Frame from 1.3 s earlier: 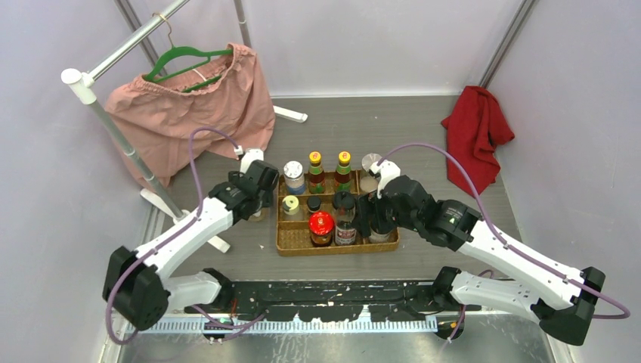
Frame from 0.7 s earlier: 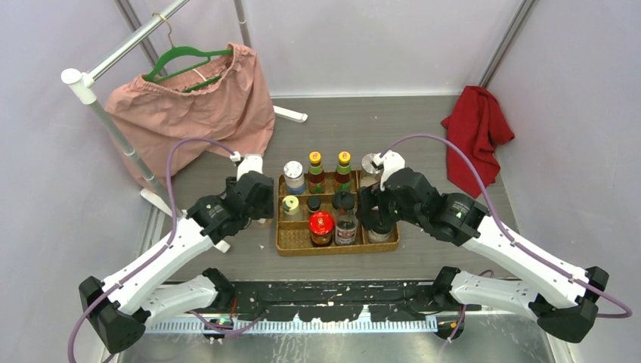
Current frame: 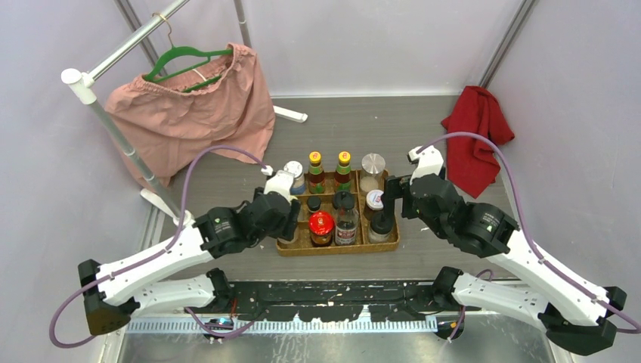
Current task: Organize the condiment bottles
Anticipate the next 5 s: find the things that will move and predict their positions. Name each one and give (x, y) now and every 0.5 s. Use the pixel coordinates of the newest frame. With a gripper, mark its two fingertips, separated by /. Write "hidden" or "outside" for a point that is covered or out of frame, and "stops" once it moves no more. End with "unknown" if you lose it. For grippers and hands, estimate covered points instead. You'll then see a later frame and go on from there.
robot's left gripper: (274, 215)/(295, 222) (286, 219)/(306, 228) (280, 224)/(300, 233) (283, 224)/(302, 233) (283, 224)/(305, 235) (285, 201)/(310, 211) (248, 207)/(273, 208) (254, 207)/(274, 205) (254, 204)/(274, 201) (254, 203)/(274, 200) (252, 197)/(272, 193)
robot's right gripper: (382, 196)/(415, 190) (386, 200)/(419, 195) (386, 204)/(419, 198) (386, 206)/(418, 201) (387, 207)/(419, 202) (402, 195)/(437, 196) (392, 192)/(418, 196) (383, 188)/(407, 192) (386, 182)/(407, 187) (390, 187)/(411, 192) (389, 191)/(408, 195)

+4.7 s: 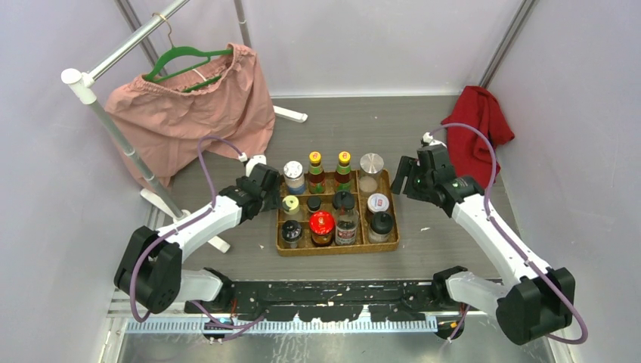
spice shaker with black cap: (291, 234) (291, 234) (291, 234) (292, 233) (298, 226) (305, 216) (308, 207) stops
wicker divided tray: (338, 214) (338, 214) (338, 214) (338, 213) (343, 207) (349, 199) (351, 192) stops
blue-label jar with silver lid: (294, 178) (294, 178) (294, 178) (295, 177) (301, 171) (307, 163) (311, 156) stops
sauce bottle with yellow cap: (316, 172) (316, 172) (316, 172) (316, 172) (322, 166) (328, 158) (332, 151) stops
sauce bottle with yellow cap: (343, 172) (343, 172) (343, 172) (343, 172) (349, 166) (355, 159) (358, 152) stops
glass jar with silver lid: (371, 172) (371, 172) (371, 172) (371, 172) (375, 166) (381, 159) (384, 153) stops
small shaker with pale yellow cap: (291, 208) (291, 208) (291, 208) (292, 207) (298, 200) (304, 191) (308, 184) stops
small bottle with black cap: (314, 207) (314, 207) (314, 207) (314, 206) (320, 200) (326, 191) (329, 184) stops
sauce jar with red lid: (322, 229) (322, 229) (322, 229) (322, 228) (328, 221) (334, 212) (337, 204) stops
tall clear bottle with red label: (346, 223) (346, 223) (346, 223) (346, 222) (352, 215) (359, 206) (361, 198) stops
dark bottle with black cap: (340, 204) (340, 204) (340, 204) (340, 203) (346, 197) (352, 189) (355, 182) stops
brown jar with white lid: (377, 207) (377, 207) (377, 207) (377, 206) (382, 200) (388, 193) (390, 186) stops
wide glass jar with black lid: (380, 228) (380, 228) (380, 228) (380, 226) (385, 220) (391, 211) (394, 204) stops
robot's left gripper: (254, 203)/(274, 200) (252, 193)/(271, 189) (254, 197)/(273, 193) (256, 192)/(275, 188) (264, 186)/(281, 183) (272, 176)/(289, 173) (276, 166)/(293, 162) (276, 163)/(294, 160) (271, 160)/(290, 156) (261, 146)/(282, 143) (267, 182)/(296, 189)
robot's right gripper: (392, 187)/(415, 193) (388, 192)/(405, 196) (389, 188)/(396, 190) (390, 188)/(393, 189) (395, 182)/(398, 183) (401, 174)/(403, 174) (403, 170)/(406, 170) (403, 168)/(406, 169) (397, 160)/(419, 167) (415, 145)/(441, 154) (406, 171)/(435, 179)

